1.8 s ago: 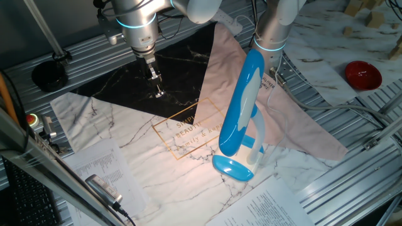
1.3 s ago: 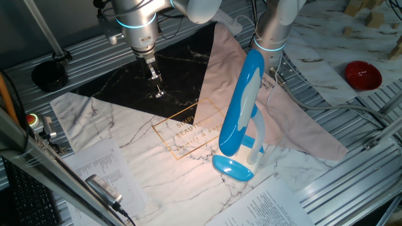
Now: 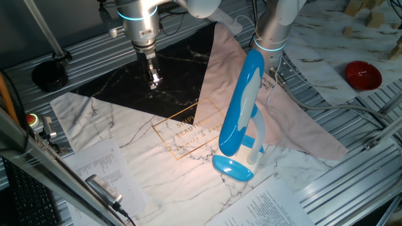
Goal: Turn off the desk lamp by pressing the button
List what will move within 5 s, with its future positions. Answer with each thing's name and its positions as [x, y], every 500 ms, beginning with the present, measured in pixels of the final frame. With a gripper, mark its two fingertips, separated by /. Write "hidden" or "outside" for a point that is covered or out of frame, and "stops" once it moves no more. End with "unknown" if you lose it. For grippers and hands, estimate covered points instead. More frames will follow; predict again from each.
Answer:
gripper: [153, 87]/[152, 86] [152, 87]/[152, 87] [152, 86]/[152, 86] [153, 85]/[153, 85] [154, 86]/[154, 86] [158, 97]/[158, 97] [162, 106]/[162, 106] [163, 106]/[163, 106] [162, 107]/[162, 107] [162, 106]/[162, 106] [172, 115]/[172, 115]

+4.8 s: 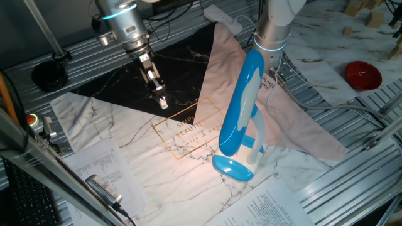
cluster of small wooden blocks: [396, 50] [396, 50] [396, 50] [396, 50] [396, 50] [396, 50] [393, 51] [388, 54] [384, 57] [381, 59] [379, 60]
gripper: [164, 107]/[164, 107] [175, 121]/[175, 121] [180, 129]/[180, 129] [181, 130]/[181, 130] [182, 130]/[182, 130] [191, 138]/[191, 138] [197, 141]/[197, 141] [198, 142]/[198, 142] [199, 142]/[199, 142] [208, 144]/[208, 144] [213, 143]/[213, 143]

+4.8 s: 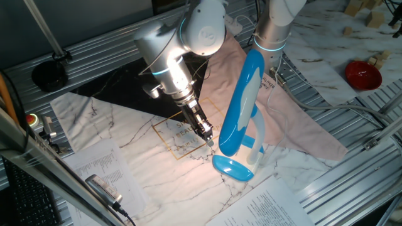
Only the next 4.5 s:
gripper: [211, 144]/[211, 144] [214, 143]/[214, 143] [214, 144]/[214, 144] [214, 144]/[214, 144] [221, 144]/[221, 144] [227, 146]/[227, 146] [227, 146]/[227, 146] [226, 146]/[226, 146] [226, 146]/[226, 146] [220, 137]/[220, 137]

